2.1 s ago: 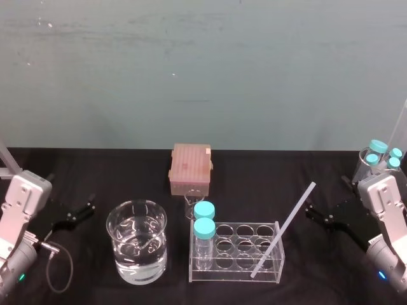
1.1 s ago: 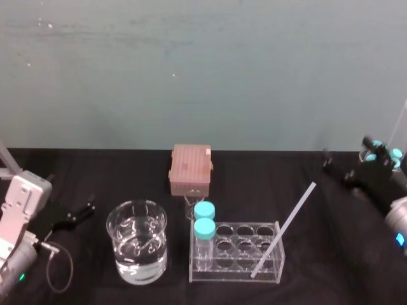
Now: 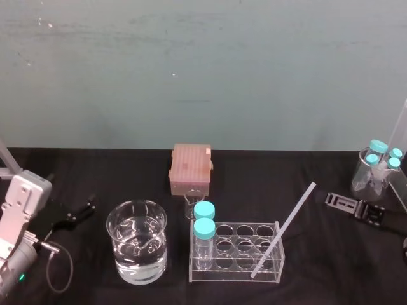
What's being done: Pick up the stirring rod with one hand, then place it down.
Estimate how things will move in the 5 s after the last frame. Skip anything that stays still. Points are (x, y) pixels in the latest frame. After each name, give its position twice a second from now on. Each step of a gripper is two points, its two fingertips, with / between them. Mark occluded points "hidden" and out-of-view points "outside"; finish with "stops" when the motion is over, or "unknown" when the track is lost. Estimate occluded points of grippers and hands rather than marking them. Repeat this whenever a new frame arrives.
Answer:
white translucent stirring rod: (283, 230) (283, 230) (283, 230) (283, 230) (283, 230) (283, 230) (283, 230) (283, 230) (289, 192) (295, 154) (296, 135)
robot's right gripper: (317, 193)/(340, 206) (297, 194)/(321, 205) (291, 189)/(316, 200) (288, 190)/(312, 201) (284, 191)/(310, 199) (286, 191)/(308, 199) (292, 193)/(303, 197) (299, 196)/(301, 197) (305, 165)/(307, 165) (312, 111)/(314, 110) (297, 103)/(300, 102)

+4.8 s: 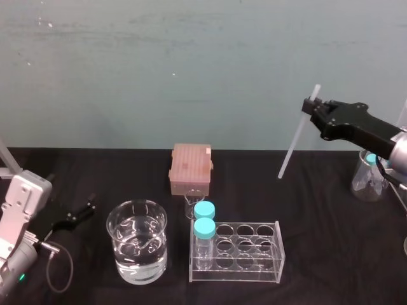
white translucent stirring rod: (299, 132) (293, 140) (289, 145) (289, 146) (289, 146) (289, 146) (289, 146) (289, 146) (289, 146) (291, 147) (295, 149)
robot's right gripper: (305, 102)/(307, 100) (292, 109)/(295, 108) (289, 117)/(292, 116) stops

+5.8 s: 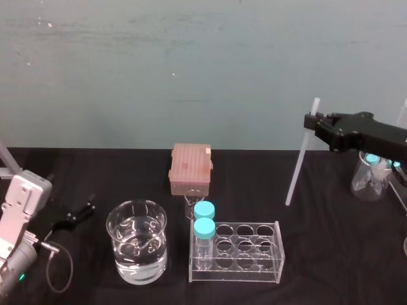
white translucent stirring rod: (302, 152) (299, 179) (290, 191) (282, 199) (275, 210) (274, 220) (272, 223) (272, 224) (271, 225) (265, 229) (261, 229)
robot's right gripper: (305, 117)/(307, 116) (303, 143)/(305, 142) (291, 160)/(293, 158) (282, 168)/(284, 166) (275, 179)/(277, 177) (273, 190)/(275, 189) (271, 195)/(273, 193) (271, 197)/(273, 195) (270, 197)/(273, 194) (262, 201)/(276, 189) (258, 207)/(281, 184)

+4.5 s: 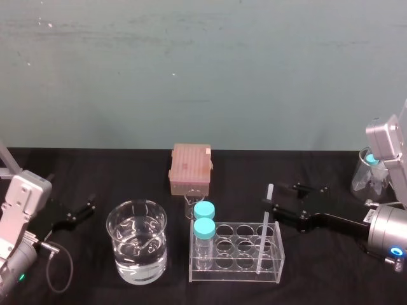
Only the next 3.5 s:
robot's right gripper: (262, 201)/(276, 189) (258, 207)/(281, 184) (258, 207)/(281, 185) (264, 169)/(284, 148) (297, 91)/(331, 83) (296, 119)/(331, 115) (288, 148)/(322, 142) (288, 146)/(323, 140)

